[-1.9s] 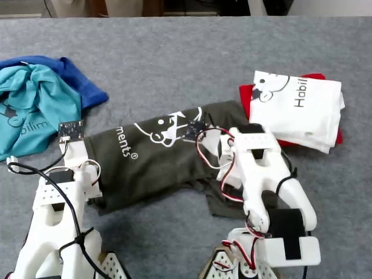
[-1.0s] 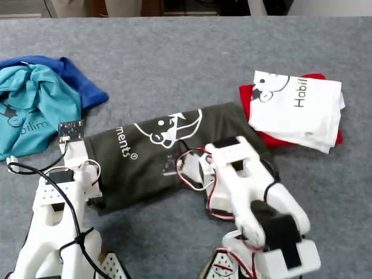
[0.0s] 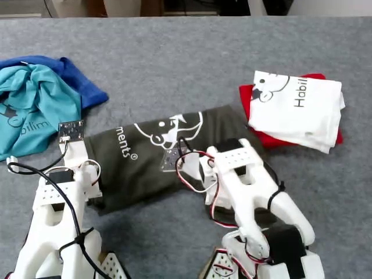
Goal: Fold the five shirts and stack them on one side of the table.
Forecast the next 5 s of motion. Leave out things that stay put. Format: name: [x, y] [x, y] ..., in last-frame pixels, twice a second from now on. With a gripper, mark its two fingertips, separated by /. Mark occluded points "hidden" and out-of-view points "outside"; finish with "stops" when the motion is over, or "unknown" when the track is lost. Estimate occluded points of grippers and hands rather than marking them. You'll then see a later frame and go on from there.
left gripper: [101, 205]/[98, 198] [101, 205]/[98, 198] [100, 203]/[96, 196] [95, 197]/[92, 190] [98, 200]/[96, 193] [102, 202]/[100, 195] [105, 205]/[103, 198] stops
right gripper: [216, 202]/[212, 199] [219, 207]/[214, 204] [222, 204]/[217, 200] [229, 170]/[222, 167] [239, 179]/[229, 175] [250, 187]/[236, 183] [257, 198]/[240, 194] [253, 212]/[236, 207] [249, 209]/[243, 206] [246, 189]/[242, 187] [239, 158]/[235, 156]

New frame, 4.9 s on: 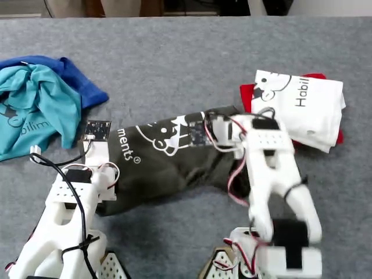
dark olive T-shirt: [178, 158] [177, 156] [177, 156] [177, 156] [174, 155] stops
left gripper: [105, 205]/[103, 198] [105, 205]/[103, 198] [105, 205]/[103, 198] [105, 205]/[103, 198] [105, 205]/[103, 198] [105, 203]/[104, 196] [105, 199]/[104, 192] [112, 194]/[110, 187] [140, 184]/[139, 177] [169, 173]/[169, 166] [190, 163]/[190, 156]
right gripper: [239, 162]/[235, 159] [238, 145]/[234, 143] [253, 153]/[237, 149] [259, 192]/[244, 187] [233, 163]/[227, 160] [228, 144]/[223, 140] [233, 136]/[227, 131] [238, 131]/[231, 126] [243, 140]/[236, 136] [247, 149]/[241, 145] [253, 153]/[247, 150]

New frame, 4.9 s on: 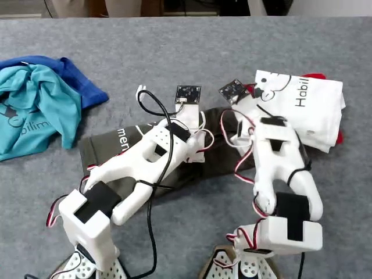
dark olive T-shirt: [173, 155] [173, 155] [173, 155] [173, 155] [173, 155] [172, 155] [171, 154] [171, 153] [171, 153] [171, 153] [161, 156]
left gripper: [192, 165]/[192, 158] [187, 159]/[187, 152] [197, 164]/[197, 157] [193, 161]/[191, 154] [185, 144]/[184, 137] [158, 140]/[157, 134] [126, 140]/[124, 134] [101, 141]/[99, 135] [90, 169]/[84, 154] [90, 184]/[84, 169] [75, 176]/[72, 169]
right gripper: [251, 156]/[245, 152] [255, 144]/[249, 140] [247, 137]/[241, 134] [247, 137]/[241, 133] [244, 128]/[238, 125] [240, 125]/[234, 121] [236, 123]/[231, 119] [234, 116]/[229, 113] [249, 120]/[244, 117] [255, 146]/[249, 143] [267, 153]/[261, 149]

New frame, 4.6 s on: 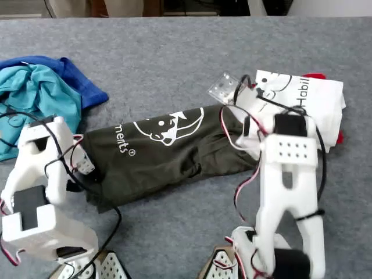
dark olive T-shirt: [171, 153] [159, 156] [139, 156] [155, 152] [171, 149] [187, 145] [187, 147] stops
left gripper: [91, 185]/[86, 172] [71, 173]/[69, 169] [49, 156]/[46, 151] [103, 144]/[101, 140] [157, 133]/[156, 128] [210, 121]/[210, 116] [151, 139]/[149, 131] [92, 158]/[88, 145] [91, 160]/[89, 153] [93, 163]/[91, 157] [93, 166]/[91, 160]
right gripper: [255, 155]/[249, 151] [270, 152]/[264, 149] [280, 128]/[274, 124] [290, 134]/[284, 131] [300, 141]/[294, 138] [310, 148]/[305, 144] [262, 144]/[257, 141] [214, 141]/[209, 137] [231, 169]/[227, 165] [238, 157]/[234, 153] [208, 137]/[203, 134]

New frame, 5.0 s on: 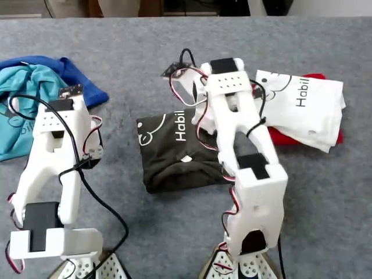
dark olive T-shirt: [188, 149] [189, 149] [189, 149] [192, 151] [195, 153] [196, 155] [196, 154] [192, 153] stops
left gripper: [93, 166]/[91, 160] [94, 165]/[92, 159] [93, 165]/[91, 159] [95, 171]/[93, 165] [98, 179]/[95, 173] [106, 172]/[104, 166] [144, 144]/[143, 138] [147, 152]/[146, 146] [130, 156]/[129, 150] [115, 169]/[114, 163] [106, 177]/[105, 171]
right gripper: [208, 137]/[203, 134] [228, 164]/[224, 161] [233, 150]/[228, 147] [236, 160]/[230, 156] [239, 179]/[234, 173] [249, 165]/[244, 159] [242, 162]/[238, 157] [235, 178]/[230, 173] [231, 174]/[224, 164] [226, 172]/[216, 155] [219, 170]/[207, 149]

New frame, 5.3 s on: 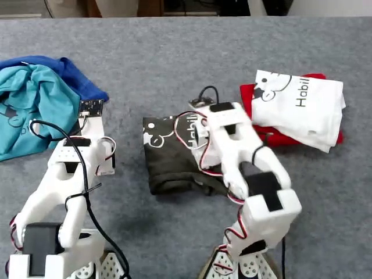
dark olive T-shirt: [189, 154] [189, 154] [189, 139] [248, 109] [292, 95] [307, 104] [312, 109] stops
teal T-shirt: [34, 109] [34, 109] [34, 109] [34, 109] [34, 109] [34, 109] [34, 109] [34, 110] [41, 116] [73, 137] [106, 158]
left gripper: [106, 177]/[105, 171] [106, 177]/[105, 171] [106, 177]/[105, 171] [106, 177]/[105, 171] [106, 177]/[105, 171] [106, 177]/[105, 171] [93, 169]/[90, 161] [39, 138]/[30, 121] [38, 137]/[33, 127] [46, 152]/[41, 139] [54, 167]/[50, 151]
right gripper: [213, 169]/[202, 149] [212, 165]/[207, 158] [214, 142]/[209, 136] [271, 118]/[267, 112] [314, 108]/[310, 102] [329, 118]/[325, 110] [327, 122]/[322, 108] [306, 115]/[300, 95] [277, 112]/[269, 92] [261, 110]/[253, 90] [245, 108]/[236, 88]

